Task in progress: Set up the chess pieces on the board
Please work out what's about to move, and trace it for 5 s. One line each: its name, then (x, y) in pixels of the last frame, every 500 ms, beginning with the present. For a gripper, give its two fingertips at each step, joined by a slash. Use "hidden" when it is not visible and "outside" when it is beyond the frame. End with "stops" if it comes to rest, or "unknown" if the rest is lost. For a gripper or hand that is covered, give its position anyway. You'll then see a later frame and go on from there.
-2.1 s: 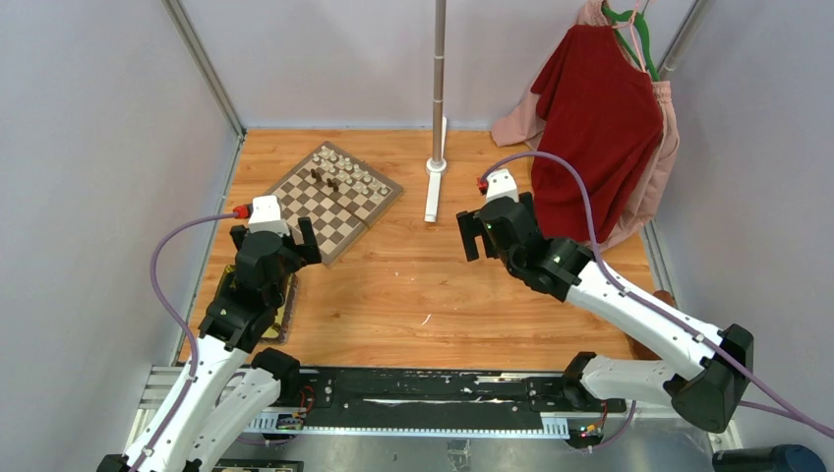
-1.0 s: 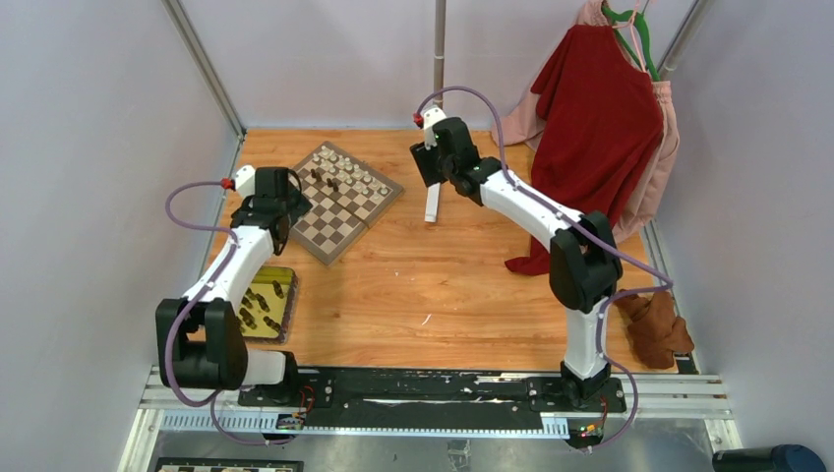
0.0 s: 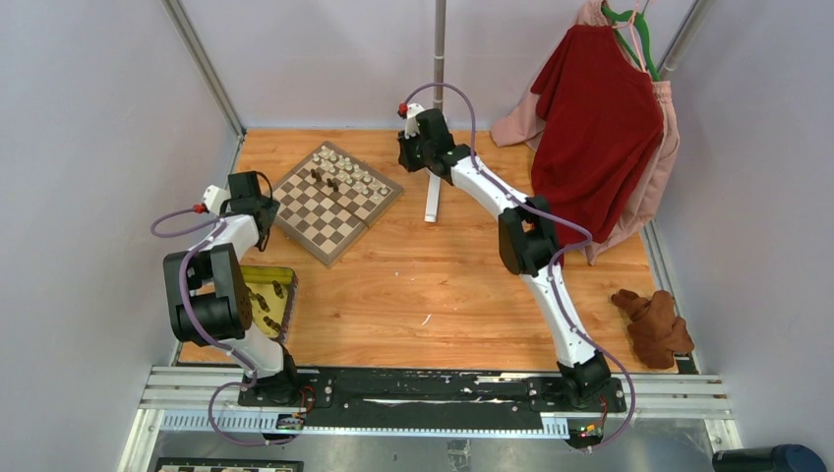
left gripper: (271, 200)/(278, 207) (271, 203)/(277, 212) (271, 207)/(276, 216) (271, 210)/(277, 219) (271, 211)/(276, 220) (272, 212)/(277, 222) (274, 215)/(279, 224) (277, 219)/(282, 228) (280, 223)/(285, 232) (281, 227)/(288, 236) (285, 232)/(292, 241)
right gripper: (403, 167)/(412, 171) (399, 168)/(408, 173) (395, 169)/(404, 176) (395, 171)/(404, 177) (395, 173)/(404, 179) (394, 176)/(403, 182) (392, 179)/(401, 185) (393, 181)/(402, 187) (395, 184)/(403, 189) (395, 189)/(403, 194) (396, 194)/(404, 200)

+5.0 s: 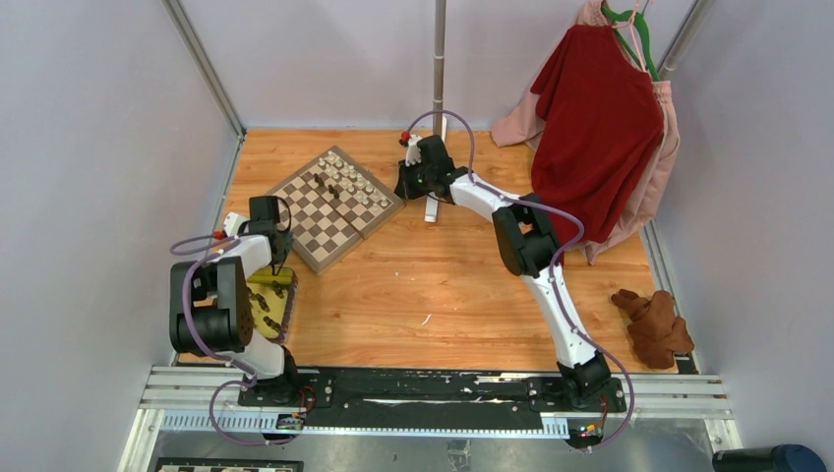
wooden chessboard: (330, 209) (330, 210) (330, 210) (330, 210) (332, 209) (336, 211) (341, 215) (346, 221) (346, 224) stops
white chess piece: (386, 202) (384, 203) (384, 203) (385, 204) (387, 204) (391, 207) (397, 211) (402, 217) (403, 221) stops
left gripper: (285, 232)/(292, 241) (280, 226)/(287, 235) (277, 227)/(283, 236) (277, 223)/(283, 232) (277, 220)/(284, 229) (282, 223)/(288, 232) (287, 230)/(294, 239) (293, 235)/(299, 245) (296, 243)/(302, 252) (298, 251)/(305, 260) (307, 256)/(314, 265)
right gripper: (396, 194)/(404, 200) (396, 195)/(404, 200) (396, 196)/(404, 201) (397, 195)/(404, 200) (397, 195)/(405, 200) (399, 195)/(406, 200) (401, 195)/(408, 201) (406, 199)/(414, 204) (409, 205)/(417, 209) (411, 210)/(419, 213) (411, 214)/(419, 217)

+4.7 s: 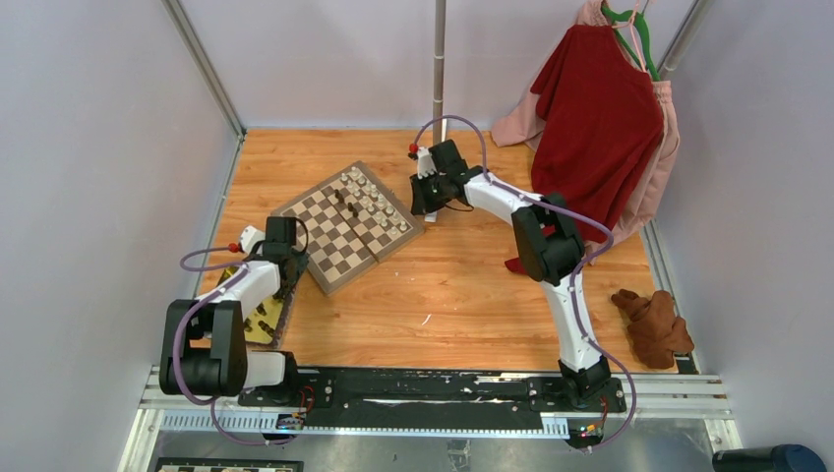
white chess piece: (404, 226) (409, 225) (414, 224) (426, 239) (441, 259) (434, 273) (415, 276) (408, 265) stops
left gripper: (301, 253)/(308, 262) (311, 257)/(318, 267) (322, 262)/(328, 271) (323, 262)/(330, 272) (323, 263)/(330, 272) (326, 259)/(332, 268) (328, 251)/(335, 261) stops
right gripper: (413, 213)/(421, 215) (410, 215)/(418, 218) (407, 218)/(415, 220) (402, 224)/(412, 224) (405, 217)/(417, 218) (424, 230)/(435, 230) (437, 256)/(448, 256) (422, 264)/(433, 266) (413, 262)/(425, 267) (409, 263)/(421, 268) (407, 258)/(420, 263)

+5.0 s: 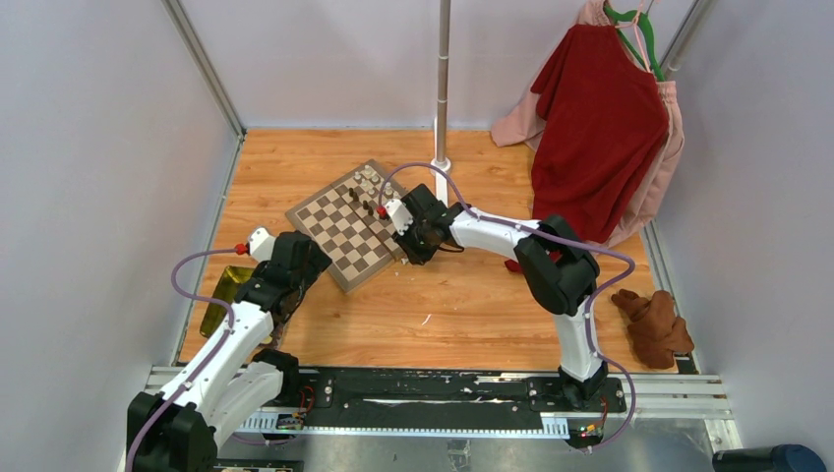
left gripper: (323, 253)/(331, 262) (322, 252)/(330, 262) (321, 252)/(328, 262) (321, 252)/(328, 262) (321, 252)/(328, 262) (321, 252)/(328, 262) (321, 255)/(329, 266) (322, 257)/(330, 267) (323, 257)/(331, 268) (317, 253)/(331, 269) (298, 242)/(329, 270)

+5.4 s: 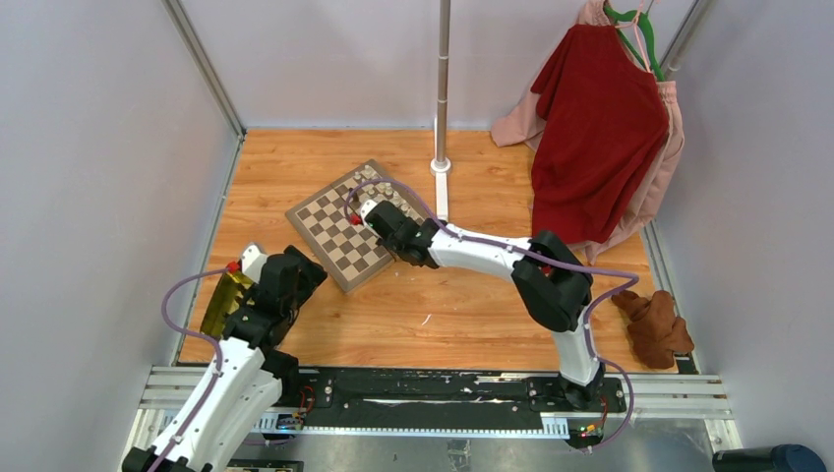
left gripper: (291, 246)/(326, 275) (283, 255)/(320, 279) (278, 262)/(317, 284) (278, 263)/(317, 286) (277, 263)/(317, 285) (276, 256)/(316, 281) (278, 252)/(316, 279) (283, 248)/(319, 277) (288, 243)/(322, 273) stops
right gripper: (405, 262)/(416, 266) (396, 287)/(408, 290) (398, 292)/(409, 295) (399, 294)/(410, 297) (399, 292)/(410, 294) (401, 284)/(414, 288) (406, 268)/(418, 270) (405, 259)/(416, 258) (401, 256)/(412, 256) (400, 251)/(410, 251) (399, 245)/(407, 246)

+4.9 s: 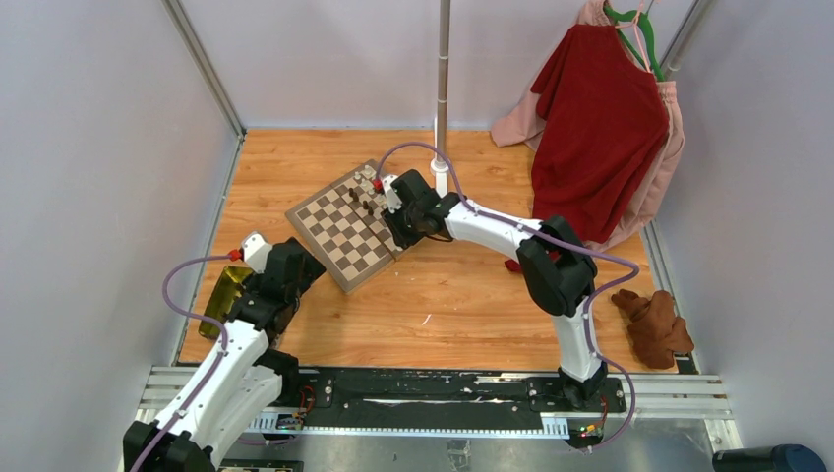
right gripper: (399, 246)/(408, 246) (402, 237)/(410, 239) (410, 224)/(417, 226) (418, 211)/(425, 214) (419, 211)/(426, 213) (416, 215)/(424, 217) (416, 217)/(424, 219) (416, 219)/(425, 220) (417, 216)/(428, 220) (417, 219)/(429, 223) (414, 231)/(425, 234)

